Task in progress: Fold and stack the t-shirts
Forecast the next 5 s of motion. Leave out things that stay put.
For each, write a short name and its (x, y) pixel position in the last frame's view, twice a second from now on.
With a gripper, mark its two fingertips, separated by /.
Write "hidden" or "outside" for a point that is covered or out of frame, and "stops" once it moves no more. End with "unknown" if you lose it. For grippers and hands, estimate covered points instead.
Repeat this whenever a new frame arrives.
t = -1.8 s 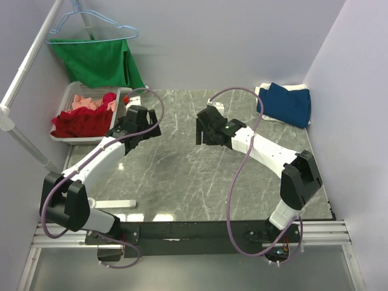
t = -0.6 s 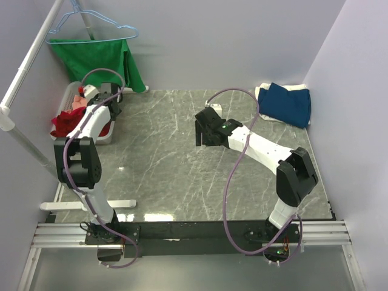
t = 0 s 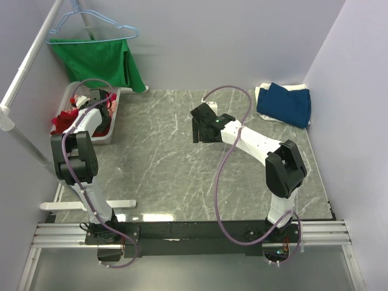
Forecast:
dark red t-shirt: (83, 124) (90, 121) (145, 104) (183, 130) (211, 152) (211, 152) (211, 152) (211, 152) (211, 152) (212, 150) (222, 148)
robot's left gripper: (101, 131)/(102, 130) (112, 114)/(112, 114) (155, 92)/(155, 92) (204, 91)/(204, 91) (167, 102)/(192, 102) (160, 114)/(181, 111) (160, 120)/(179, 117) (159, 120)/(178, 116) (157, 119)/(176, 115) (159, 119)/(177, 115) (174, 123)/(191, 122)
robot's right gripper: (199, 140)/(214, 139) (199, 139)/(214, 139) (226, 127)/(240, 132) (240, 126)/(253, 133) (239, 129)/(253, 136) (230, 144)/(243, 149) (244, 152)/(251, 156) (243, 160)/(249, 163) (244, 160)/(244, 160) (250, 126)/(250, 126) (271, 99)/(271, 99)

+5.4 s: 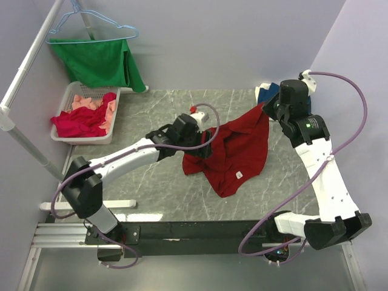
dark red t-shirt: (230, 150) (229, 150) (228, 150) (219, 146) (210, 143) (207, 140) (222, 146) (235, 166) (230, 181) stops
robot's left gripper: (198, 150)/(211, 154) (204, 158)/(215, 162) (198, 152)/(198, 152) (162, 126)/(162, 126) (140, 130)/(140, 130) (127, 119)/(127, 119) (125, 116)/(125, 116) (160, 138)/(162, 138) (168, 144)/(170, 144) (167, 173)/(178, 173) (168, 203)/(180, 203)
robot's right gripper: (267, 103)/(267, 103) (265, 104)/(265, 104) (265, 104)/(265, 104) (271, 106)/(271, 106) (276, 107)/(276, 107) (297, 95)/(297, 95) (339, 96)/(339, 96) (286, 85)/(286, 85) (257, 106)/(257, 106) (255, 110)/(255, 110) (253, 123)/(253, 123)

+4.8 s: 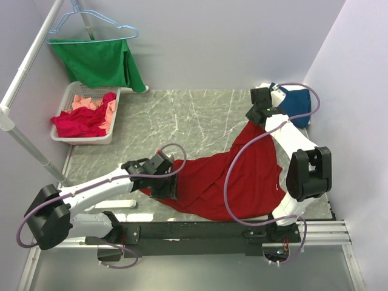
dark red t-shirt: (230, 182) (230, 182) (230, 182) (230, 182) (230, 182) (229, 181) (217, 167) (211, 136) (220, 135) (209, 152) (209, 139)
robot's left gripper: (166, 200)/(177, 200) (173, 206)/(185, 206) (178, 201)/(189, 201) (182, 200)/(185, 200) (181, 202)/(185, 203) (177, 186)/(177, 186) (141, 120)/(141, 120) (118, 79)/(118, 79) (85, 85)/(85, 85) (83, 72)/(83, 72) (126, 65)/(126, 65)
robot's right gripper: (254, 117)/(254, 117) (253, 124)/(253, 124) (254, 123)/(254, 123) (255, 123)/(255, 123) (257, 124)/(257, 124) (264, 122)/(264, 122) (291, 100)/(291, 100) (334, 76)/(334, 76) (368, 104)/(368, 104) (386, 105)/(386, 105) (301, 63)/(301, 63)

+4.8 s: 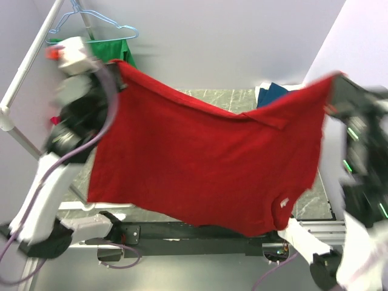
dark red t-shirt: (209, 159) (209, 116) (209, 107) (208, 147) (202, 168) (194, 168) (194, 165) (194, 165) (194, 165) (194, 164) (194, 158)
robot's left gripper: (116, 63)/(116, 63) (114, 54)/(114, 54) (80, 62)/(80, 62) (70, 59)/(70, 59) (135, 90)/(135, 90) (135, 117)/(135, 117) (126, 100)/(141, 92) (133, 118)/(150, 111) (143, 141)/(159, 134) (143, 141)/(159, 134) (142, 137)/(158, 129)
robot's right gripper: (335, 70)/(335, 70) (307, 59)/(307, 59) (358, 82)/(358, 82) outside (279, 82)/(279, 82) (247, 89)/(247, 89) (246, 69)/(258, 76) (251, 106)/(263, 114) (244, 146)/(254, 151) (241, 147)/(250, 151) (238, 134)/(247, 138)

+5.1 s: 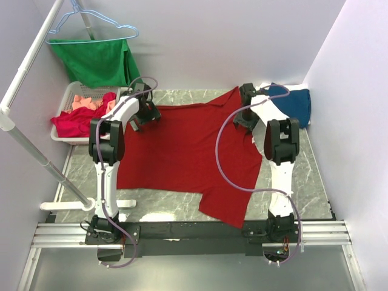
dark red t-shirt: (194, 154) (195, 145) (194, 144) (194, 144) (194, 144) (194, 144) (193, 144) (193, 145) (193, 145) (193, 146) (193, 148)
robot's left gripper: (143, 133)/(158, 124) (149, 118)/(163, 109) (127, 120)/(144, 112) (119, 156)/(133, 146) (120, 167)/(131, 157) (119, 170)/(127, 163) (122, 166)/(122, 166) (123, 171)/(123, 171) (122, 171)/(122, 171) (122, 171)/(122, 171) (119, 170)/(119, 170)
robot's right gripper: (238, 129)/(247, 133) (246, 114)/(255, 119) (256, 103)/(266, 109) (253, 136)/(263, 142) (244, 150)/(255, 155) (242, 152)/(253, 157) (237, 176)/(249, 180) (230, 195)/(243, 198) (228, 206)/(235, 207) (227, 211)/(227, 211) (244, 205)/(244, 205)

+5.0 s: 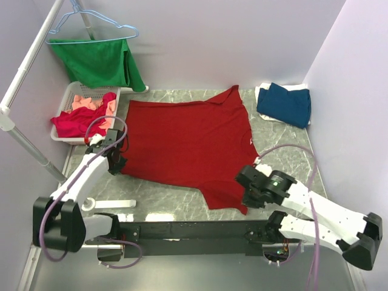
dark red t-shirt: (193, 149) (193, 149) (192, 143) (193, 137) stops
robot's left gripper: (119, 170)/(119, 170) (121, 174)/(121, 174) (122, 169)/(122, 169) (127, 152)/(127, 152) (130, 147)/(130, 147) (126, 140)/(133, 136) (128, 139)/(136, 134) (130, 156)/(138, 151) (129, 163)/(137, 157) stops
robot's right gripper: (246, 204)/(246, 204) (252, 199)/(252, 199) (252, 177)/(252, 177) (254, 153)/(254, 153) (249, 142)/(249, 142) (243, 130)/(248, 132) (241, 136)/(247, 138) (224, 157)/(229, 158) (221, 160)/(226, 161) (223, 156)/(223, 156) (218, 140)/(218, 140)

